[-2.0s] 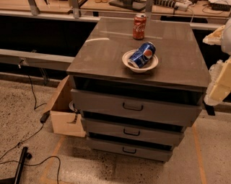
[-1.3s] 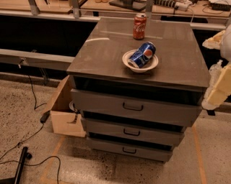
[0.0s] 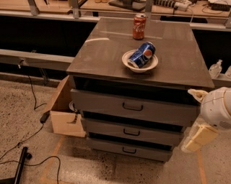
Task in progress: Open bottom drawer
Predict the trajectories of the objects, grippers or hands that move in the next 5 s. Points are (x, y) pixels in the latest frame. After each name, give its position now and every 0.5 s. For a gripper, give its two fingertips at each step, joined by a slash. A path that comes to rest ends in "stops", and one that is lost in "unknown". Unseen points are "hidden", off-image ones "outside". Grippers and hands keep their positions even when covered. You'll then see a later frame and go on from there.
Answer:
white gripper with yellow fingers: (188, 91)/(183, 150) (177, 112)/(173, 163) (167, 134)/(163, 175) (158, 149)/(154, 183) (152, 153)/(148, 183) (152, 149)/(147, 183) (151, 145)/(147, 182) (152, 146)/(146, 179) (152, 147)/(145, 179) (152, 145)/(147, 177) (152, 145)/(148, 176)

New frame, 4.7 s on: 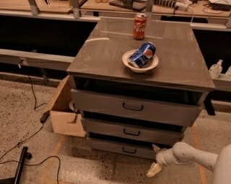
gray drawer with black handle: (129, 147) (129, 147) (129, 147) (129, 147) (129, 147) (129, 149) (128, 152) (128, 155) stops
white gripper with yellow fingers: (153, 145)/(148, 176) (152, 145)/(148, 175) (152, 145)/(148, 175) (151, 145)/(148, 173) (149, 147)/(146, 167) (148, 149)/(146, 160) (147, 155)/(146, 162) (146, 160)/(146, 165) (147, 160)/(146, 164) (147, 159)/(147, 162) (148, 158)/(148, 161)

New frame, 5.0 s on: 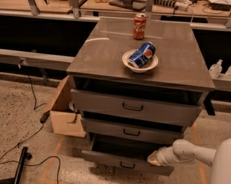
gray drawer with black handle: (128, 155) (128, 155) (128, 155) (128, 155) (128, 155) (128, 156) (127, 158) (126, 162) (125, 166) (125, 169) (125, 169)
white gripper with yellow fingers: (148, 158)/(148, 161) (147, 158)/(147, 160) (147, 157)/(147, 159) (146, 156)/(146, 158) (144, 156)/(144, 158) (145, 160)/(145, 162) (146, 164)/(146, 166) (150, 174)/(150, 176) (153, 181)/(153, 182) (158, 182)/(158, 183) (166, 177)/(166, 179)

